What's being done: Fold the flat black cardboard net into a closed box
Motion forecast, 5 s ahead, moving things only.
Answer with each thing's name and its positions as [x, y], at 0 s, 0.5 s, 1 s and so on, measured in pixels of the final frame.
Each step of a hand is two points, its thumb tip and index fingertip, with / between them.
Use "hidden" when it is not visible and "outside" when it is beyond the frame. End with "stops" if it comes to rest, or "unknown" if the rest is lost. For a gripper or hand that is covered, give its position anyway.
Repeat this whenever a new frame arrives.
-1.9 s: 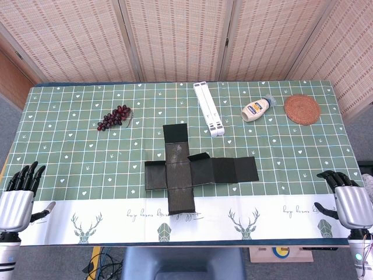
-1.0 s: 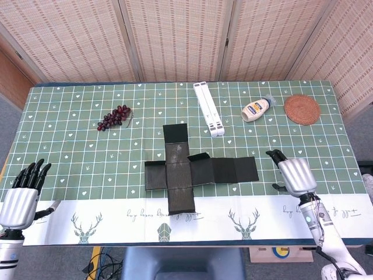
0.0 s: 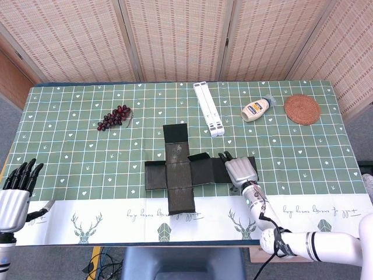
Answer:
black cardboard box net: [191, 169] [191, 169] [191, 169] [190, 170] [188, 172] [187, 175] [188, 176] [187, 176] [186, 176] [183, 177] [179, 180]
left robot hand: [54, 201]/[43, 164] [51, 201]/[40, 165] [50, 201]/[39, 165] [61, 197]/[52, 164] [85, 187]/[84, 162] [111, 186]/[115, 156] [124, 186]/[132, 153] [131, 186]/[140, 153] [139, 189]/[146, 154] [146, 194]/[151, 156] [152, 197]/[153, 158]
right robot hand: [231, 189]/[219, 153] [225, 186]/[215, 152] [220, 185]/[211, 152] [218, 183]/[208, 152] [214, 182]/[203, 154] [213, 184]/[202, 156] [213, 185]/[202, 157] [212, 185]/[200, 156] [209, 184]/[198, 156] [204, 183]/[191, 157] [196, 182]/[182, 159]

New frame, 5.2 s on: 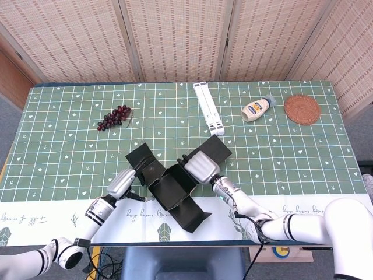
black cardboard box net: [178, 181] [175, 184] [175, 186] [174, 185] [174, 185] [175, 184] [174, 184] [174, 185] [174, 187] [164, 178] [146, 161]
left robot hand: [153, 198]/[154, 159] [157, 204]/[157, 165] [161, 210]/[164, 171] [166, 209]/[168, 171] [166, 210]/[167, 173] [167, 212]/[166, 175] [167, 211]/[164, 178] [168, 210]/[163, 180] [167, 209]/[161, 180] [156, 201]/[149, 173] [138, 183]/[129, 158]
right robot hand: [192, 182]/[178, 160] [187, 183]/[173, 164] [183, 186]/[169, 168] [182, 187]/[167, 170] [180, 187]/[165, 171] [180, 188]/[164, 171] [177, 188]/[160, 172] [177, 187]/[156, 170] [183, 186]/[160, 166] [198, 180]/[176, 157] [220, 179]/[200, 151]

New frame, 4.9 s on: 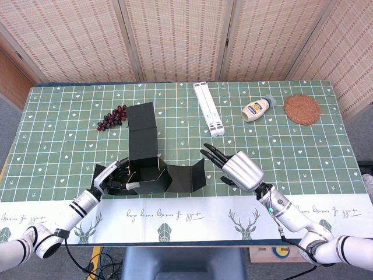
black cardboard box net: [147, 162] [144, 157] [144, 157] [145, 162] [141, 162] [139, 163] [139, 166] [150, 170] [155, 173] [159, 175] [160, 176]
left robot hand: [139, 185]/[131, 159] [133, 177]/[125, 153] [132, 177]/[126, 153] [135, 184]/[129, 159] [134, 186]/[128, 160] [134, 187]/[127, 160] [139, 191]/[131, 163] [145, 197]/[140, 167] [150, 202]/[147, 170] [152, 205]/[151, 171] [153, 206]/[153, 172]
right robot hand: [221, 178]/[200, 150] [212, 181]/[199, 152] [194, 181]/[187, 149] [185, 184]/[170, 152] [183, 184]/[165, 153] [184, 184]/[167, 154] [180, 183]/[161, 155] [173, 185]/[154, 164] [171, 195]/[151, 177] [169, 200]/[150, 187] [168, 202]/[151, 191]

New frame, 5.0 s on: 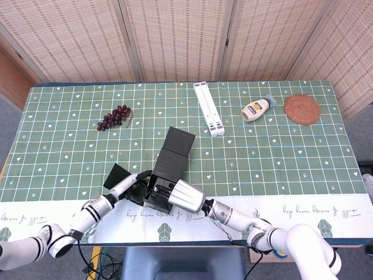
black cardboard box net: [160, 176] [160, 176] [159, 176] [160, 177] [159, 177] [158, 177] [159, 177] [160, 177] [159, 176] [155, 173] [155, 161]
left robot hand: [153, 206]/[153, 172] [154, 206]/[152, 173] [154, 206]/[153, 173] [155, 208]/[154, 174] [156, 209]/[153, 174] [153, 206]/[150, 170] [147, 201]/[146, 160] [143, 198]/[143, 155] [140, 198]/[140, 153] [136, 196]/[135, 150] [127, 185]/[119, 139]
right robot hand: [168, 202]/[151, 191] [169, 203]/[154, 194] [170, 204]/[159, 198] [172, 205]/[162, 199] [174, 205]/[163, 197] [183, 204]/[169, 188] [198, 202]/[181, 173] [197, 209]/[190, 171] [181, 213]/[186, 175] [168, 207]/[177, 172] [166, 194]/[177, 162]

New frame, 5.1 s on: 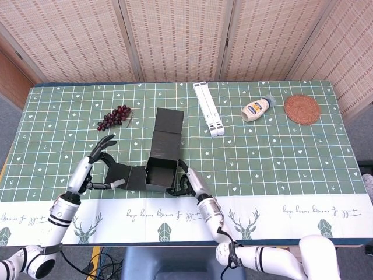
black cardboard box net: [156, 158] [181, 137] [183, 137] [172, 146] [168, 150] [165, 154] [165, 159] [166, 164] [165, 166] [164, 169] [163, 170]
left robot hand: [124, 181]/[115, 135] [99, 163]/[72, 122] [100, 162]/[69, 121] [118, 170]/[95, 122] [129, 177]/[111, 127] [143, 183]/[135, 137] [149, 191]/[157, 161] [152, 197]/[165, 176] [153, 200]/[164, 185] [154, 203]/[162, 189] [153, 203]/[161, 190]
right robot hand: [167, 190]/[178, 160] [191, 175]/[207, 145] [191, 176]/[210, 146] [180, 185]/[198, 154] [171, 190]/[187, 159] [168, 195]/[181, 162] [170, 199]/[180, 167] [172, 202]/[180, 170] [172, 205]/[179, 172] [172, 208]/[178, 175] [172, 209]/[178, 176]

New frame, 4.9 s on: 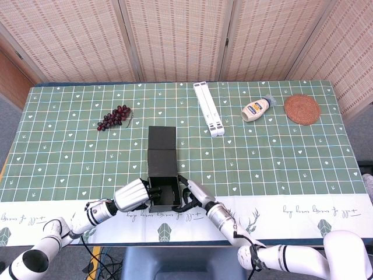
black cardboard box net: [163, 170] [163, 171] [163, 171] [167, 167] [169, 161] stops
left robot hand: [153, 203]/[161, 190] [153, 204]/[159, 190] [152, 204]/[159, 190] [150, 209]/[164, 182] [143, 204]/[156, 166] [143, 198]/[145, 152] [143, 199]/[141, 153] [143, 201]/[141, 162] [150, 205]/[148, 167] [159, 203]/[154, 167] [163, 201]/[154, 164]
right robot hand: [172, 209]/[178, 176] [172, 209]/[178, 176] [173, 209]/[178, 176] [176, 205]/[182, 171] [180, 197]/[184, 162] [178, 202]/[182, 166] [190, 195]/[193, 156] [205, 177]/[212, 132] [208, 179]/[216, 135] [212, 178]/[220, 134] [216, 176]/[224, 133]

